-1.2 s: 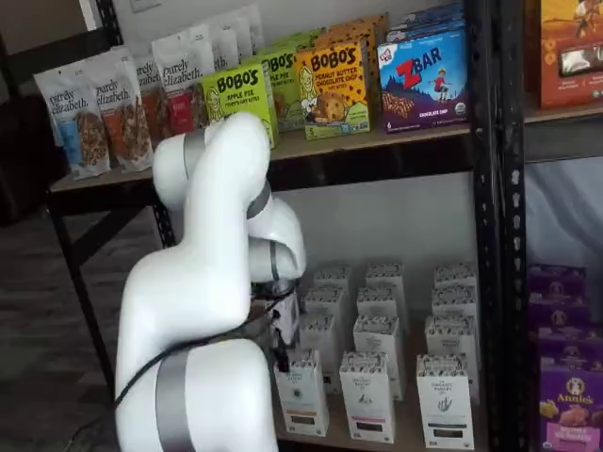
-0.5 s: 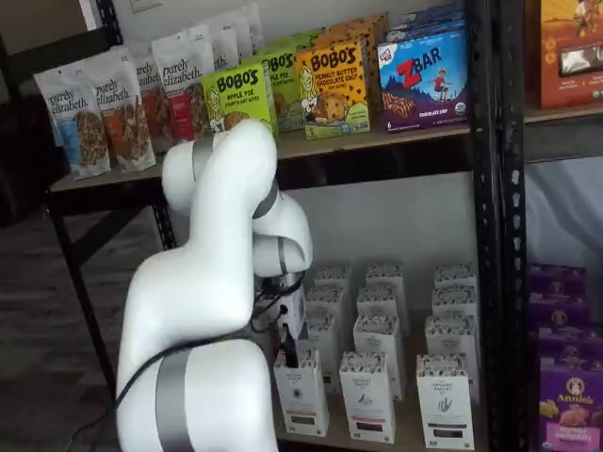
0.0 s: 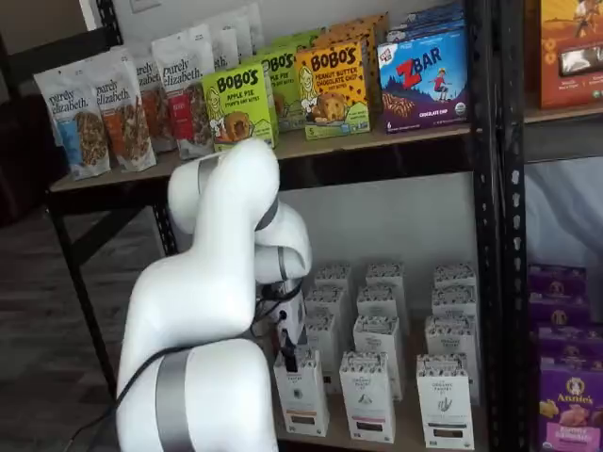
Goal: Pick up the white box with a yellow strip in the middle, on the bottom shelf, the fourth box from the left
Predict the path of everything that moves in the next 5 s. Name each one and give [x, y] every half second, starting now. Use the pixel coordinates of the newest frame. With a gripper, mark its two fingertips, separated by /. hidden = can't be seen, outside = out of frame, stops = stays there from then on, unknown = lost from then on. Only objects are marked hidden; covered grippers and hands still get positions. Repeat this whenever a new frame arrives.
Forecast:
white box with yellow strip: [302, 393] [302, 393] [302, 393] [302, 393] [302, 393] [303, 392] [302, 392] [296, 396] [289, 400] [282, 392] [274, 383]
gripper: [291, 362]/[299, 337] [294, 367]/[302, 342] [294, 375]/[302, 349] [294, 376]/[301, 354] [295, 374]/[301, 354] [295, 373]/[301, 356] [296, 372]/[301, 357] [288, 375]/[294, 361] [281, 383]/[286, 367] [273, 384]/[279, 368] [263, 372]/[270, 355]

